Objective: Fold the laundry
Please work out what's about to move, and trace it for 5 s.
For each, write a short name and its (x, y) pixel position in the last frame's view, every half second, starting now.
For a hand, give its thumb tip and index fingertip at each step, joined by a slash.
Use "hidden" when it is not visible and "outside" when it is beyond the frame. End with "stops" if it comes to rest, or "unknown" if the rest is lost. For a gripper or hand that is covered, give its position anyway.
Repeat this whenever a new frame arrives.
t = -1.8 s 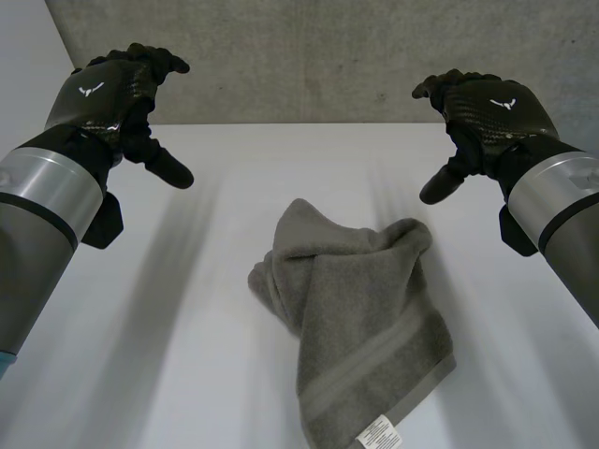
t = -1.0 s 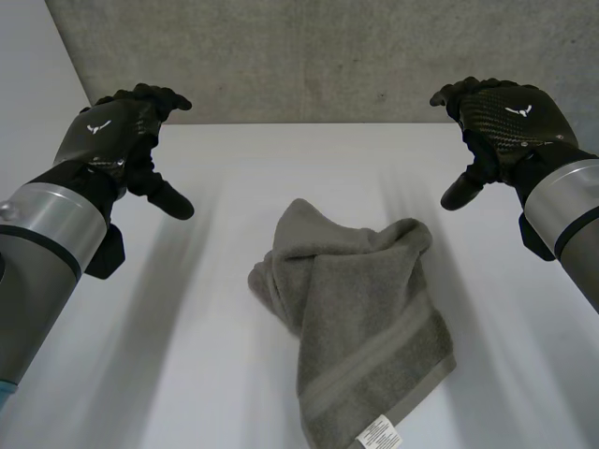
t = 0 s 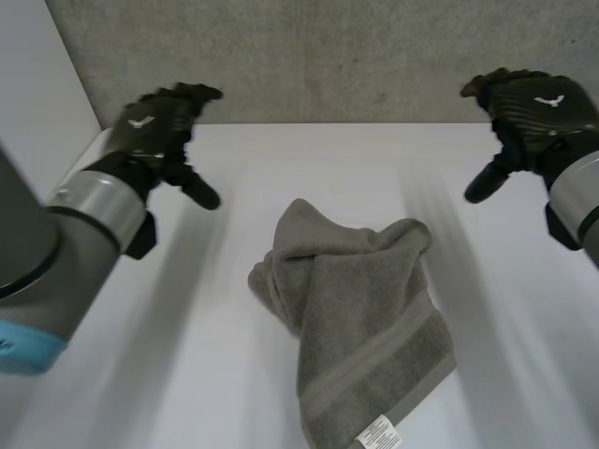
gray towel: (354, 315) (354, 315) (352, 328) (321, 341) (279, 267) (262, 255) (245, 244) (239, 242) (239, 243) (237, 245) (235, 246)
left hand: (215, 204)/(221, 95) (271, 268)/(302, 212) (253, 301)/(279, 279) (201, 365)/(225, 344) (163, 174)/(180, 157) (159, 158)/(175, 140) (155, 143)/(170, 124) (153, 140)/(167, 123) (153, 145)/(167, 129) (150, 153)/(163, 138) (150, 163)/(162, 147)
right hand: (470, 197)/(462, 94) (493, 290)/(476, 201) (469, 294)/(457, 220) (380, 317)/(360, 254) (397, 99)/(382, 86) (368, 216)/(343, 181) (339, 332)/(304, 275) (322, 374)/(284, 314) (312, 371)/(280, 315) (313, 358)/(285, 305) (314, 334)/(289, 294)

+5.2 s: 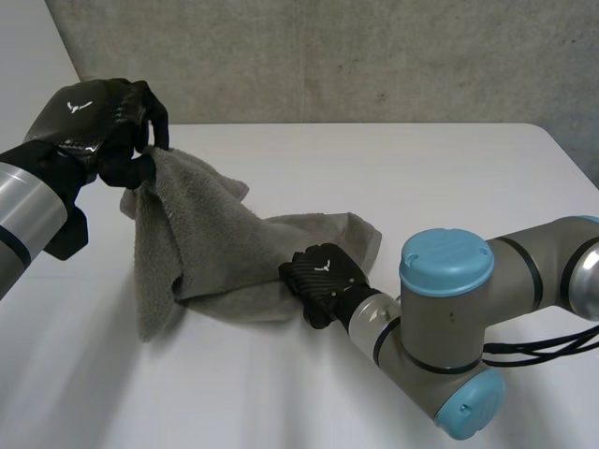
gray towel: (234, 246) (257, 255) (307, 258) (342, 250) (342, 253) (342, 254) (342, 262) (342, 101) (325, 174) (311, 223) (303, 167)
left hand: (151, 166)/(163, 150) (126, 190)/(138, 175) (169, 205)/(180, 191) (198, 227)/(218, 159) (191, 299)/(219, 242) (190, 298)/(214, 267) (178, 265)/(194, 247) outside (174, 251)/(193, 231) (126, 201)/(143, 178) (67, 129)/(86, 99)
right hand: (314, 322)/(290, 290) (421, 221)/(402, 196) (453, 209)/(437, 186) (476, 198)/(466, 174) (472, 213)/(461, 187) (471, 217)/(460, 191) (497, 244)/(474, 221) outside (453, 268)/(431, 241) (506, 220)/(485, 189) (577, 157)/(558, 120)

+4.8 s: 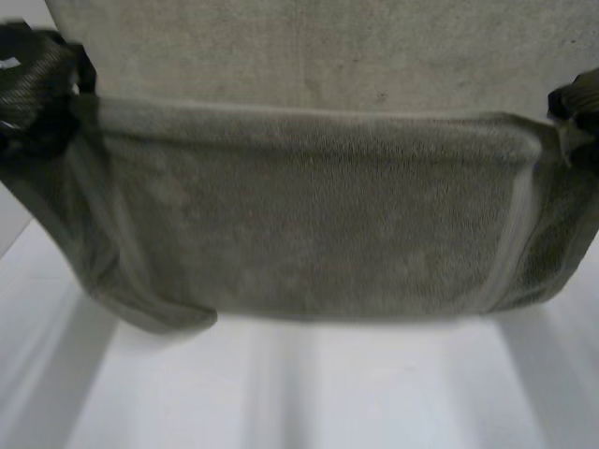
gray towel: (305, 213) (299, 98) (299, 165) (298, 231) (298, 244) (301, 266) (306, 173) (312, 104) (319, 223) (320, 227) (322, 232)
left hand: (67, 129)/(86, 99) outside outside (135, 280)/(150, 267) (133, 278)/(147, 266) (98, 295)/(116, 276) outside outside (148, 247)/(165, 230) (131, 268)/(150, 247) (113, 290)/(135, 264)
right hand: (577, 157)/(558, 120) outside outside (465, 336)/(438, 280) (467, 316)/(442, 271) (541, 310)/(508, 277) outside outside (484, 273)/(456, 238) (504, 287)/(473, 249) (524, 300)/(489, 260)

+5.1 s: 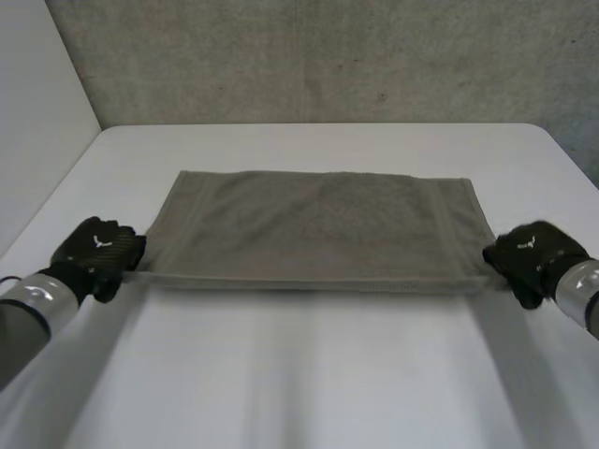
gray towel: (322, 233) (334, 272) (332, 257) (331, 253) (330, 253) (375, 259) (316, 254) (307, 265) (307, 265) (291, 265) (281, 266)
left hand: (109, 294)/(132, 268) (117, 294)/(146, 271) (144, 224)/(162, 192) (152, 226)/(180, 162) (160, 243)/(178, 156) (159, 244)/(172, 154) (160, 245)/(173, 154) (166, 251)/(181, 161) (171, 252)/(187, 161) (204, 250)/(223, 159) (224, 249)/(244, 158)
right hand: (528, 303)/(492, 262) (557, 293)/(522, 266) (518, 228)/(496, 190) (511, 212)/(491, 149) (500, 283)/(476, 226) (575, 265)/(557, 222) (278, 244)/(256, 214) (367, 275)/(330, 220) (371, 256)/(357, 225) (345, 257)/(317, 194) (329, 257)/(294, 175)

